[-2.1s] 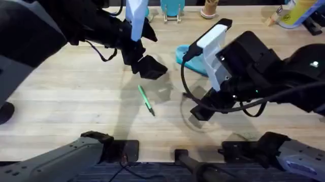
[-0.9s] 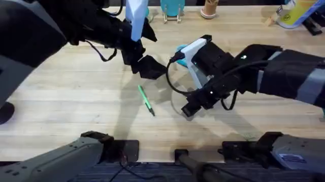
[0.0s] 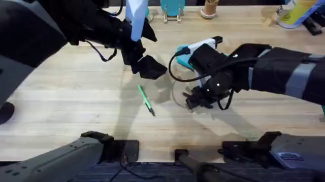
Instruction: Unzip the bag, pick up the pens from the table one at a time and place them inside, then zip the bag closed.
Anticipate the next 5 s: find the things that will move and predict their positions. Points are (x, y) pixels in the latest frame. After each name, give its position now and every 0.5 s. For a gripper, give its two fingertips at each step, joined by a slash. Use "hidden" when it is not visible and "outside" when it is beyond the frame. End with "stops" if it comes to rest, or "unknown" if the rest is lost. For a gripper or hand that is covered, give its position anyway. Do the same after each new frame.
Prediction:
black pen: (198, 100) (199, 101) (198, 90) (201, 78) (213, 61) (214, 56) (215, 56) stops
robot's right gripper: (195, 104)/(207, 100) (200, 103)/(200, 103) (200, 98)/(200, 98) (200, 79)/(200, 79) (216, 62)/(216, 62) (221, 58)/(221, 58) (229, 53)/(229, 53) (226, 55)/(226, 54) (224, 57)/(224, 57) (226, 63)/(226, 63) (224, 64)/(224, 64)

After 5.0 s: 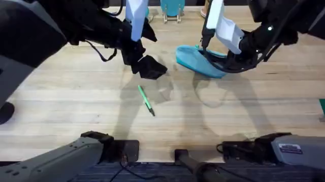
black pen: (214, 58) (213, 58) (212, 59) (212, 59) (211, 63) hidden (210, 64) stops
robot's left gripper: (157, 41)/(166, 66) (157, 41)/(166, 66) (157, 41)/(166, 66) (157, 41)/(166, 66) (157, 41)/(166, 66) (157, 41)/(166, 66) (156, 45)/(166, 69) (135, 53)/(159, 59) (130, 70)/(155, 63) (126, 80)/(151, 69) (122, 84)/(147, 72)
robot's right gripper: (224, 64)/(224, 64) (220, 62)/(220, 62) (213, 59)/(213, 59) (209, 59)/(209, 59) (205, 70)/(212, 49) (208, 63)/(217, 41) (212, 57)/(229, 35) (213, 57)/(233, 37) (214, 57)/(234, 37) (214, 57)/(234, 37) (217, 56)/(238, 35)

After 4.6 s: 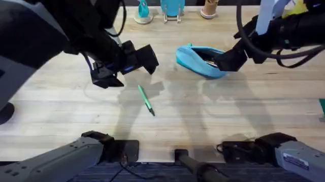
green pen: (146, 100) (146, 100) (146, 100) (146, 100) (147, 100) (147, 100) (152, 89) (158, 75) (164, 60) (185, 35) (213, 27)
robot's left gripper: (123, 83)/(149, 72) (123, 86)/(147, 73) (127, 93)/(151, 82) (130, 98)/(152, 90) (136, 102)/(157, 94) (143, 100)/(152, 96) (149, 98)/(149, 98) (149, 97)/(149, 97) (163, 65)/(163, 65) (185, 36)/(185, 37) (211, 30)/(211, 30)
robot's right gripper: (214, 57)/(234, 37) (218, 55)/(240, 34) (219, 55)/(241, 33) (219, 55)/(241, 33) (219, 55)/(241, 33) (219, 55)/(241, 33) (221, 58)/(244, 36) (226, 66)/(250, 47) (241, 71)/(270, 53) (242, 76)/(272, 59) (242, 76)/(272, 60)

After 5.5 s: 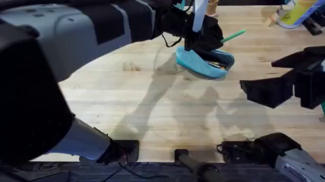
green pen: (226, 39) (219, 50) (204, 57) (207, 63) hidden hidden hidden hidden hidden hidden hidden
robot's left gripper: (223, 42)/(223, 42) (218, 52)/(218, 52) (204, 58)/(204, 58) (203, 52)/(204, 61) (203, 45)/(204, 67) (197, 26)/(202, 49) (179, 4)/(188, 31) (176, 12)/(185, 37) (154, 22)/(162, 45) (149, 22)/(153, 46) (156, 28)/(157, 50)
robot's right gripper: (243, 79)/(272, 63) (243, 78)/(272, 62) (243, 77)/(272, 61) (243, 72)/(273, 56) (243, 72)/(273, 56) (243, 72)/(274, 56) (243, 72)/(273, 56) (243, 72)/(273, 56) (243, 72)/(274, 56) (243, 71)/(274, 55) (243, 67)/(274, 50)

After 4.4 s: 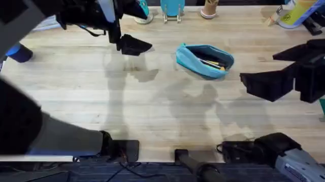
robot's left gripper: (148, 19)/(152, 43) (156, 28)/(157, 50) stops
robot's right gripper: (243, 72)/(274, 56) (243, 66)/(274, 50) (243, 67)/(274, 50) (224, 56)/(251, 51) (193, 32)/(216, 31) (181, 19)/(204, 20) (170, 38)/(193, 36) (172, 39)/(196, 38) (173, 43)/(195, 42) (176, 44)/(193, 43) (180, 45)/(188, 44)

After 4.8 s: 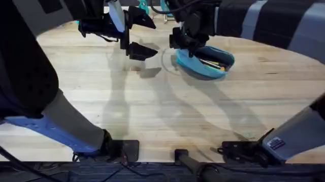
robot's right gripper: (180, 45)/(189, 44) (182, 44)/(186, 44) (184, 44)/(184, 44) (184, 43)/(184, 43) (184, 37)/(184, 37) (181, 37)/(181, 37) (182, 37)/(182, 37) (183, 33)/(183, 33) (185, 32)/(186, 32) (185, 33)/(186, 32) (175, 43)/(198, 28)

